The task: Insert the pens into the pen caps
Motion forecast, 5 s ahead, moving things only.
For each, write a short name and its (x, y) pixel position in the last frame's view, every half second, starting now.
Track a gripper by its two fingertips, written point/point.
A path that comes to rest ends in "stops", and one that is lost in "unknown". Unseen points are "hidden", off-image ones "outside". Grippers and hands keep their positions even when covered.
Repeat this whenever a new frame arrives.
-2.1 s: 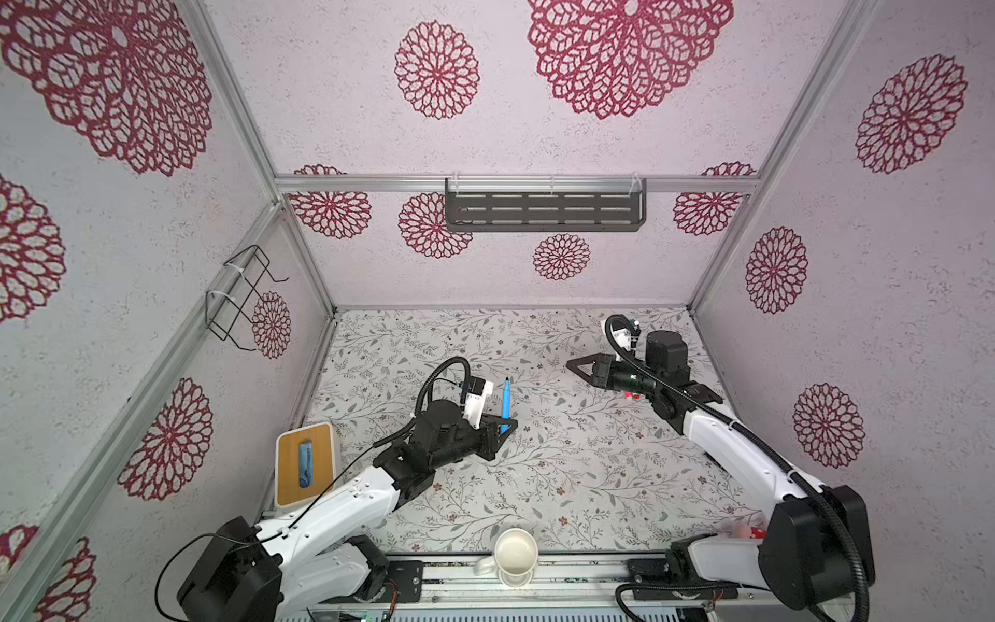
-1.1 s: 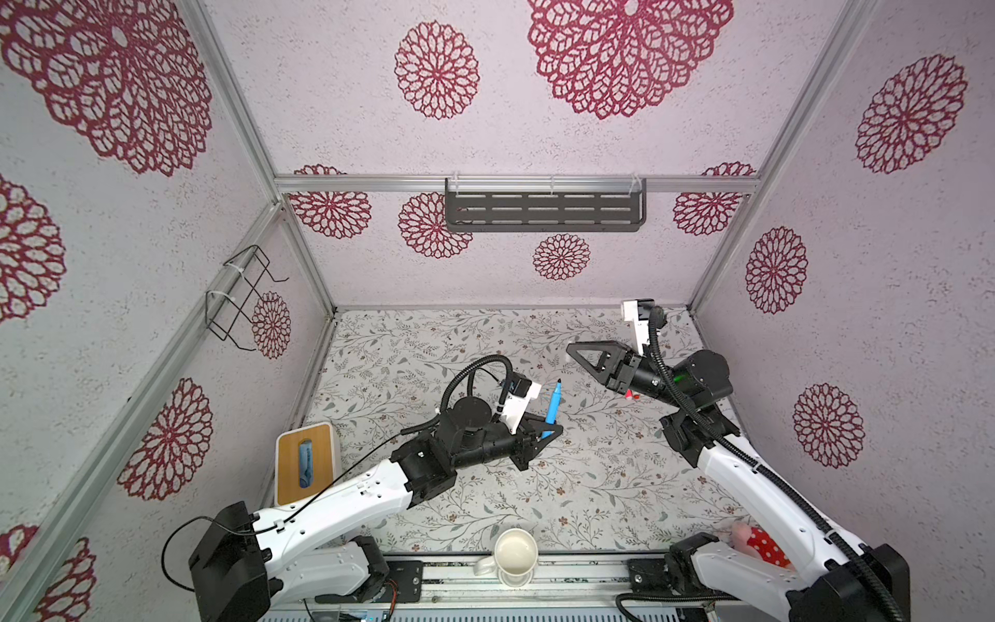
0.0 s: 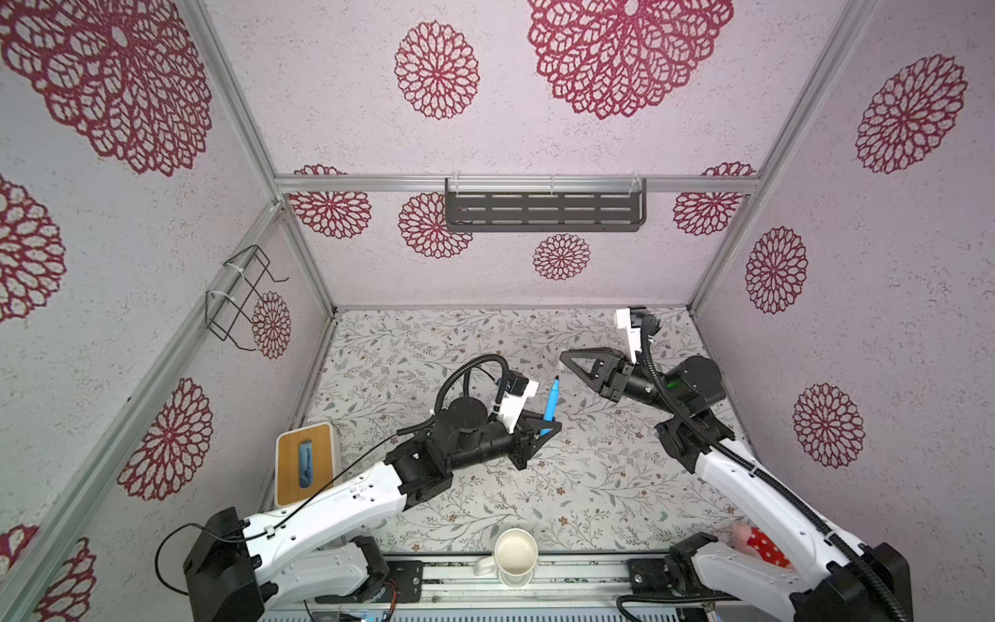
blue pen: (550, 406) (550, 406) (547, 407) (545, 407) (542, 407) (537, 404) (530, 398) (527, 399) (526, 402) (529, 405) (534, 407)
clear pen cap: (560, 362) (557, 367) (554, 375) (552, 376) (548, 378) (541, 375) (533, 368) (530, 371) (530, 375) (534, 379) (539, 383)
robot's left gripper: (556, 423)/(560, 427) (555, 423)/(559, 428) (553, 424)/(558, 428) (551, 422)/(556, 426) (552, 420)/(556, 424) (548, 413)/(552, 418) (538, 409)/(543, 414) (535, 413)/(539, 418) stops
robot's right gripper: (562, 355)/(561, 353) (558, 361)/(557, 359) (552, 369)/(552, 367) (550, 372)/(550, 370) (545, 375)/(545, 371) (533, 401)/(531, 385) (537, 391)/(543, 376) (542, 359)/(553, 344) (530, 355)/(541, 343) (526, 357)/(532, 349) (525, 358)/(528, 353)

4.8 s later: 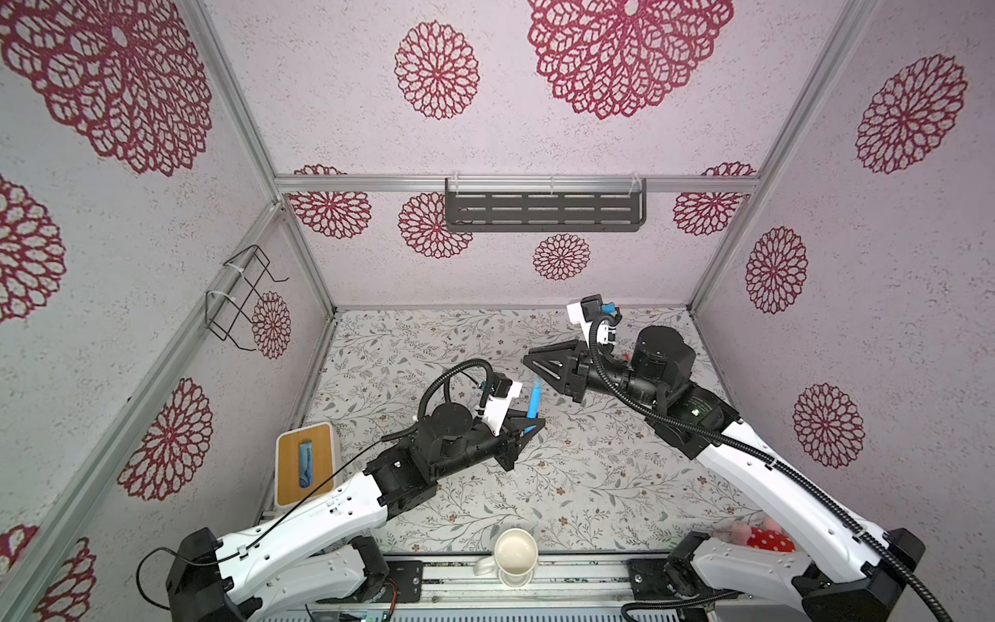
blue pen: (533, 407) (535, 408) (535, 409) (536, 406) (534, 409) (532, 411) (526, 422) (519, 429) (515, 431) (511, 412) (506, 390)
clear pen cap: (538, 383) (540, 383) (541, 386) (542, 384) (540, 388) (538, 391) (531, 404) (526, 412) (521, 412) (514, 391) (507, 367)
robot's left gripper: (539, 419)/(544, 423) (540, 419)/(545, 423) (539, 421)/(544, 425) (542, 416)/(547, 421) (541, 416)/(546, 421) (538, 416)/(543, 420) (531, 431)/(535, 435) (521, 439)/(525, 443) (517, 440)/(521, 444) (510, 396)/(514, 399) (514, 395)/(519, 398)
robot's right gripper: (524, 359)/(529, 353) (526, 355)/(528, 353) (522, 363)/(528, 357) (524, 368)/(530, 362) (521, 370)/(524, 367) (518, 373)/(521, 370) (513, 391)/(517, 388) (507, 399)/(511, 397) (504, 399)/(508, 397) (505, 412)/(520, 400) (519, 397)/(533, 385)

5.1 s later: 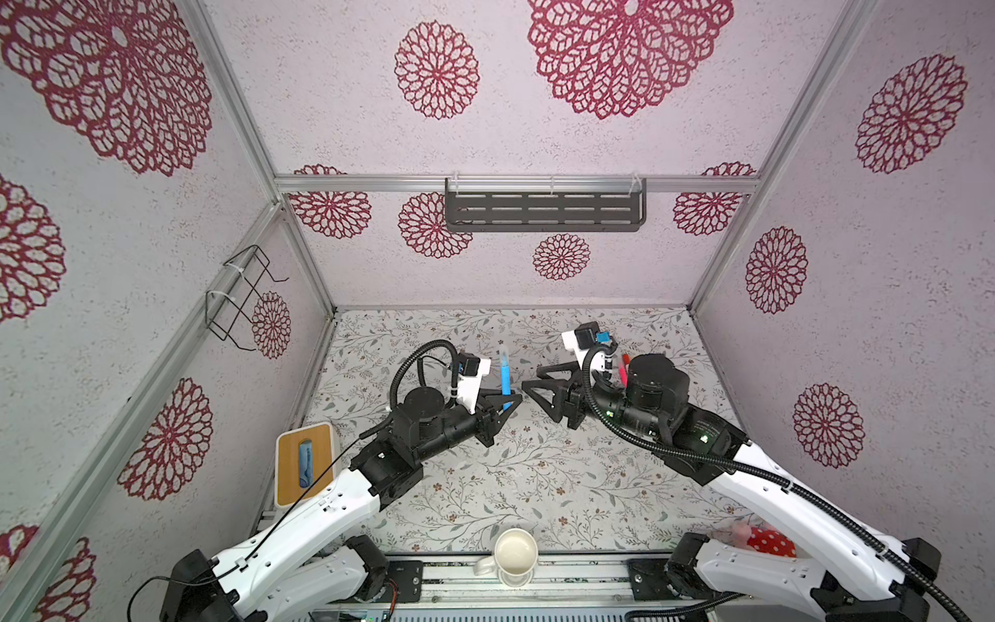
blue pen: (505, 384) (520, 390) (578, 384) (600, 387) (613, 392) (617, 389) stops
clear pen cap: (505, 361) (518, 364) hidden hidden hidden hidden (614, 372) stops
robot's left gripper: (516, 396)/(521, 399) (526, 404)/(531, 408) (468, 382)/(506, 392) (402, 404)/(445, 399) (385, 412)/(428, 404) (380, 413)/(423, 404) (365, 414)/(410, 402) (343, 423)/(386, 407) (328, 426)/(367, 408) (335, 408)/(373, 393) (329, 378)/(368, 366)
robot's right gripper: (523, 385)/(537, 372) (506, 382)/(511, 377) (570, 355)/(575, 354) (591, 386)/(595, 385) (607, 378)/(611, 377) (611, 376)/(623, 372) (615, 349)/(633, 346) (632, 373)/(676, 375) (651, 425)/(695, 435) (651, 409)/(693, 418) (654, 383)/(695, 392)

